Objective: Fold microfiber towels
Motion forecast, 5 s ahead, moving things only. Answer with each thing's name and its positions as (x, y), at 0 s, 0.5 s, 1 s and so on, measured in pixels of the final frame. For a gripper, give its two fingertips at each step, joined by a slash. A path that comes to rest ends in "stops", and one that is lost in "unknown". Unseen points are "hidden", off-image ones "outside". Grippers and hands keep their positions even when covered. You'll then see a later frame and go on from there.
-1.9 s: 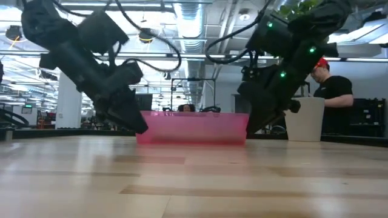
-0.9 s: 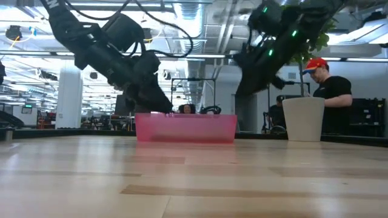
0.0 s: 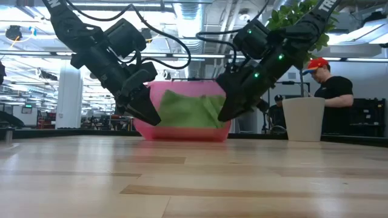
pink plastic bin: (184, 111) (188, 128) stops
teal microfiber towel: hidden hidden hidden hidden hidden hidden hidden (339, 61) (313, 71) (319, 79) (319, 84)
robot's left gripper: (157, 124)/(159, 122) (159, 98)/(161, 93) (157, 63)/(156, 54) (158, 54)/(156, 40) (161, 54)/(159, 39) (161, 55)/(160, 40) (161, 47)/(159, 30) (177, 25)/(175, 6) (207, 27)/(207, 8) (215, 38)/(217, 17) (210, 47)/(214, 29)
robot's right gripper: (219, 120)/(223, 121) (224, 79)/(227, 82) (333, 16)/(333, 30) outside outside outside outside (314, 31)/(314, 32) (272, 33)/(272, 34) (258, 34)/(258, 35) (253, 35)/(253, 36)

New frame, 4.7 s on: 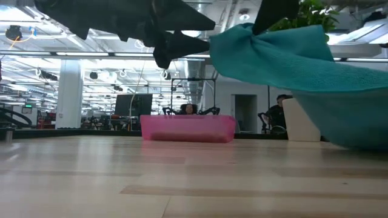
teal microfiber towel: (320, 84) (319, 84) (316, 83) (313, 83) (310, 82) (308, 86) (252, 118) (235, 130) (226, 131) (223, 132) (221, 125)
robot's left gripper: (212, 46)/(215, 27) (209, 47)/(213, 30) (205, 57)/(210, 43) (205, 55)/(211, 43) (207, 50)/(212, 41) (199, 60)/(199, 60) (166, 41)/(166, 41) (152, 52)/(152, 52) (139, 58)/(139, 58) (136, 62)/(136, 62) (135, 62)/(135, 62)
robot's right gripper: (254, 35)/(254, 35) (253, 35)/(253, 35) (249, 32)/(249, 33) (243, 28)/(243, 29) (238, 25)/(239, 25) (242, 25)/(242, 26) (243, 42)/(243, 46) (236, 100)/(239, 99) (217, 126)/(222, 126) (211, 131)/(215, 132) (219, 124)/(220, 124)

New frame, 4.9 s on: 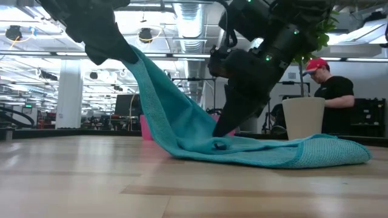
teal microfiber towel: (223, 133) (215, 93) (196, 80) (197, 70) (200, 60) (204, 62) (213, 66) (222, 71) (224, 72) (233, 70) (216, 78)
robot's left gripper: (137, 62)/(137, 62) (131, 20)/(131, 20) outside (147, 8)/(147, 8) outside (150, 7)/(150, 7) outside outside outside (156, 13)/(156, 13) (102, 47)/(102, 47)
robot's right gripper: (216, 135)/(216, 135) (228, 14)/(228, 15) outside outside outside outside outside outside outside outside outside

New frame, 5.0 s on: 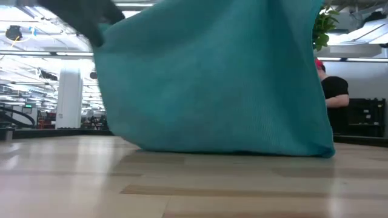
teal microfiber towel: (216, 78) (183, 88) (212, 130) (206, 170) (206, 170) (206, 170) (207, 170) (219, 168) (233, 167) stops
robot's left gripper: (102, 47)/(102, 47) (59, 78)/(49, 75) (56, 40)/(38, 25) (25, 120)/(20, 119) (31, 124)/(31, 124) (17, 38)/(17, 38) outside (21, 150)/(21, 150) (62, 112)/(62, 112) (106, 98)/(106, 98) (95, 118)/(95, 118)
robot's right gripper: outside outside outside (215, 95)/(211, 95) (202, 125)/(201, 124) (193, 131)/(192, 130) (193, 145)/(193, 144) (230, 146)/(231, 144) (262, 143)/(264, 139) (258, 100)/(260, 97) (273, 83)/(275, 82)

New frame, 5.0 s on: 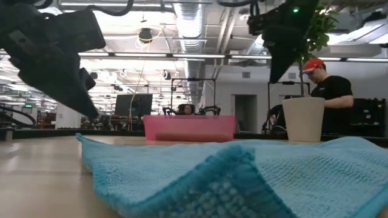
teal microfiber towel: (233, 167) (220, 167) (216, 167) (215, 167) (215, 167) (215, 167) (215, 167) (185, 160) (166, 157) stops
robot's left gripper: (95, 118)/(95, 118) (84, 150)/(84, 150) (89, 132)/(89, 132) (104, 100)/(104, 100) (85, 145)/(85, 145) (105, 119)/(105, 119) (98, 150)/(98, 150) (87, 142)/(87, 142) (109, 91)/(109, 91) (102, 136)/(102, 136) (96, 154)/(96, 154)
robot's right gripper: (273, 83)/(275, 82) (279, 85)/(281, 84) (283, 84)/(285, 84) (302, 98)/(303, 97) (298, 97)/(299, 96) (299, 95)/(300, 94) (303, 93)/(303, 93) (297, 91)/(299, 91) (327, 136)/(325, 134) (356, 140)/(351, 139) (341, 154)/(335, 152)

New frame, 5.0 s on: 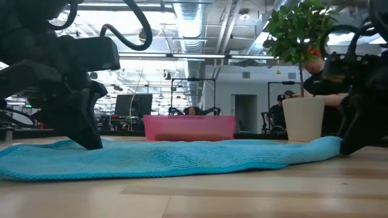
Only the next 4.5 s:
teal microfiber towel: (165, 157) (167, 150) (170, 142) (168, 139) (162, 142) (156, 145) (158, 145) (159, 145) (158, 133) (159, 129)
robot's left gripper: (96, 154)/(96, 154) (95, 155)/(95, 155) (93, 152)/(93, 152) (92, 144)/(92, 144) (41, 128)/(39, 128) (47, 101)/outside (59, 154)/(6, 170) (33, 161)/(28, 163) (86, 90)/(86, 90) (100, 89)/(100, 89)
robot's right gripper: (341, 154)/(335, 152) (341, 151)/(340, 151) (318, 97)/(318, 103) (290, 101)/(292, 107) (283, 116)/(284, 120) (280, 114)/(281, 118) (280, 114)/(281, 118) (278, 113)/(279, 117) (287, 100)/(287, 109) (293, 80)/(292, 97)

